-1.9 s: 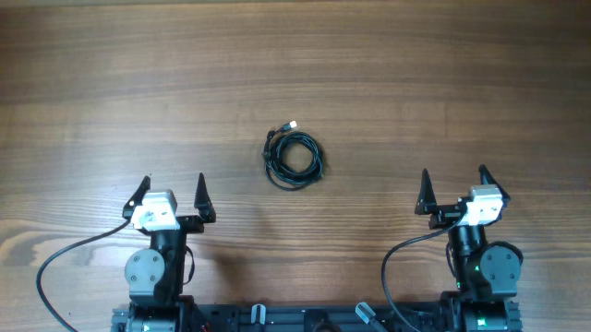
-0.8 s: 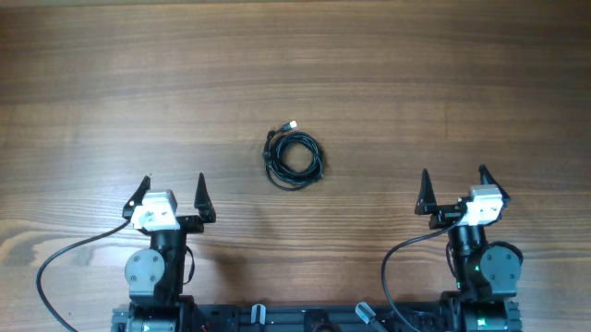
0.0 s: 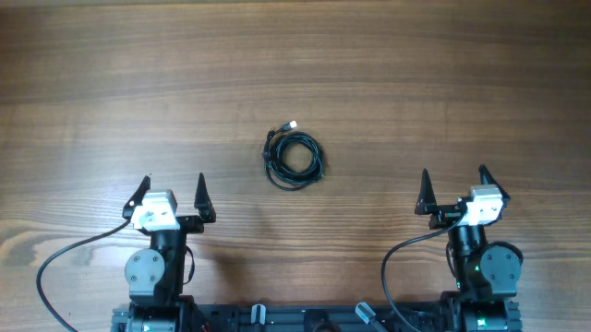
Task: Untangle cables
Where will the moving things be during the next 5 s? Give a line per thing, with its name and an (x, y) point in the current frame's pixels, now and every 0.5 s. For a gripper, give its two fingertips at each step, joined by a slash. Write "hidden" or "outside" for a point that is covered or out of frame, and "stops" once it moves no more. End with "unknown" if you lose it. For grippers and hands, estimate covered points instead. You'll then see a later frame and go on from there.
tangled black cables: (293, 159) (293, 159) (293, 159) (293, 159) (293, 159) (293, 159) (293, 159) (293, 159) (288, 158) (283, 157) (278, 143)
robot's left gripper: (148, 178)/(199, 175) (166, 167)/(216, 175) (193, 149)/(240, 171) (212, 150)/(251, 139) (215, 151)/(256, 139) (207, 157)/(248, 141) (195, 151)/(234, 129) (173, 155)/(209, 128) (177, 157)/(212, 130) (199, 153)/(236, 131) (220, 155)/(256, 135)
robot's right gripper: (426, 170)/(478, 166) (426, 170)/(478, 166) (425, 170)/(478, 166) (425, 170)/(477, 166) (410, 188)/(422, 168) (423, 128)/(463, 138) (321, 159)/(353, 162) (308, 162)/(333, 164) (302, 160)/(314, 159) (308, 165)/(309, 165) (282, 123)/(283, 123)

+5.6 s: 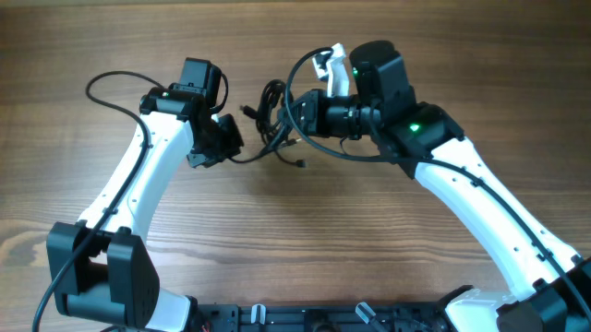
tangled black cables: (272, 124) (288, 143) (282, 148) (278, 151) (270, 146) (269, 144) (274, 144) (280, 145) (285, 144) (254, 125) (259, 120)
robot's left gripper: (224, 156)/(235, 151) (211, 152)/(250, 131) (240, 143)/(273, 125) (250, 142)/(283, 132) (239, 142)/(248, 138) (216, 146)/(239, 135) (241, 138)/(269, 124) (204, 147)/(243, 125) (201, 149)/(240, 127) (200, 149)/(240, 127) (186, 155)/(226, 130)
robot's right gripper: (280, 114)/(280, 114) (298, 131)/(298, 131) (302, 141)/(303, 141) (286, 146)/(287, 146) (293, 153)/(293, 153) (287, 144)/(288, 144) (329, 144)/(330, 144) (277, 125)/(277, 125) (273, 122)/(273, 121) (279, 84)/(279, 84) (299, 110)/(299, 110)

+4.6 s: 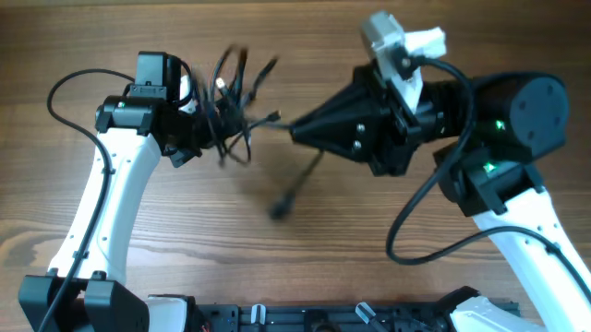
tangled black cables: (242, 118) (265, 120) (271, 139) (269, 150) (270, 147) (270, 144) (275, 146) (281, 151) (288, 157) (289, 156) (285, 151)
robot's left gripper: (200, 148)/(240, 126) (176, 156)/(215, 129) (192, 150)/(223, 126) (205, 152)/(227, 133) (220, 156)/(247, 137) (221, 153)/(244, 138) (222, 144)/(222, 144) (263, 91)/(263, 91) (286, 89)/(286, 89) (285, 86)/(285, 86) (284, 84)/(284, 84)
robot's right gripper: (293, 134)/(292, 134) (311, 101)/(311, 101) (298, 111)/(298, 111) (279, 122)/(279, 122) (296, 88)/(297, 87) (303, 69)/(304, 69) (334, 101)/(334, 101) (360, 124)/(395, 138) (306, 107)/(335, 115) (301, 126)/(309, 125) (302, 141)/(316, 134)

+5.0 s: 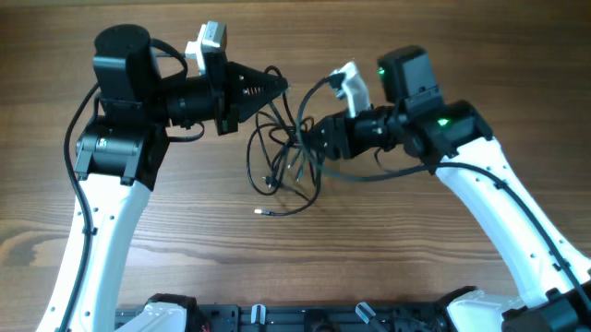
tangled black cables: (285, 151) (280, 154) (296, 167) (268, 183) (267, 165) (267, 147) (265, 167) (271, 175) (278, 166) (287, 160) (302, 150)
robot's left gripper: (284, 84)/(284, 84) (277, 84)/(277, 84) (224, 114)/(224, 114) (171, 130)/(171, 129) (268, 77)/(268, 77) (280, 84)/(280, 84) (186, 125)/(187, 125) (228, 86)/(228, 86) (253, 87)/(253, 87) (231, 102)/(231, 102) (146, 140)/(146, 140)
robot's right gripper: (302, 141)/(316, 134) (294, 142)/(302, 138) (318, 145)/(319, 145) (356, 112)/(360, 111) (294, 135)/(323, 133) (288, 133)/(289, 133) (330, 130)/(331, 130) (332, 135)/(354, 133) (277, 169)/(310, 160) (291, 175)/(291, 175) (442, 114)/(443, 114)

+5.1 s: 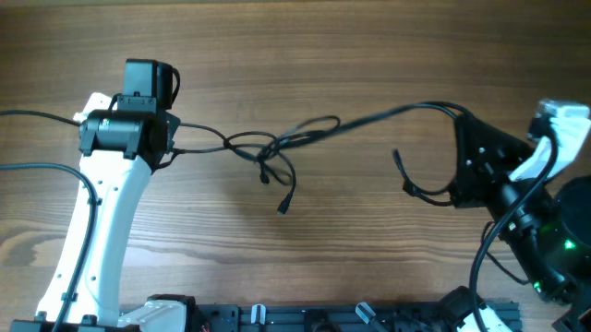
tangled black cables: (305, 148) (306, 163) (304, 173) (309, 156) (308, 152) (305, 153) (299, 157) (279, 179) (283, 153) (290, 146) (284, 148)
robot's left gripper: (145, 140)/(146, 140) (147, 141)/(148, 140) (237, 105)/(237, 105) (246, 59)/(246, 59) (232, 85)/(232, 85) (242, 80)/(243, 80) (217, 92)/(218, 92) (158, 126)/(158, 126) (243, 37)/(243, 37) (241, 36)/(241, 36) (239, 36)/(239, 36)
robot's right gripper: (463, 118)/(464, 118) (494, 122)/(496, 124) (352, 105)/(393, 112) (268, 137)/(308, 129) (256, 112)/(293, 106) (249, 115)/(285, 108) (283, 100)/(283, 100) (457, 36)/(457, 37) (339, 85)/(356, 85) (284, 118)/(314, 104) (271, 149)/(295, 117)

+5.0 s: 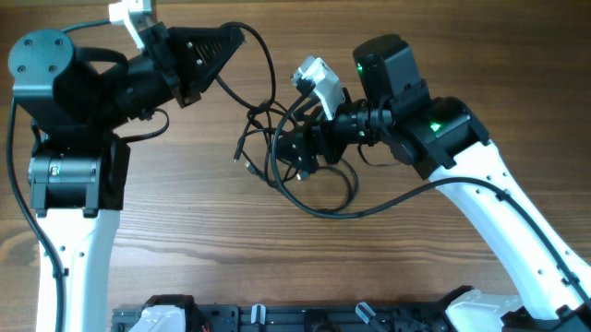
tangled black cables: (284, 148) (285, 151) (293, 151) (306, 125) (324, 118) (316, 142) (306, 154) stops
robot's left gripper: (239, 36)/(239, 36) (239, 36)/(239, 36) (230, 48)/(230, 48) (138, 122)/(138, 122) (153, 129)/(153, 129) (134, 142)/(140, 120) (183, 128)/(202, 110) (237, 153)/(282, 151) (259, 144)/(299, 161) (268, 156)/(297, 174) (289, 167)/(289, 167)
robot's right gripper: (271, 149)/(295, 117) (273, 143)/(297, 113) (283, 123)/(283, 123) (365, 99)/(365, 99) (405, 62)/(405, 62) (466, 64)/(466, 64) (350, 81)/(400, 88) (349, 83)/(401, 92) (408, 79)/(455, 96) stops

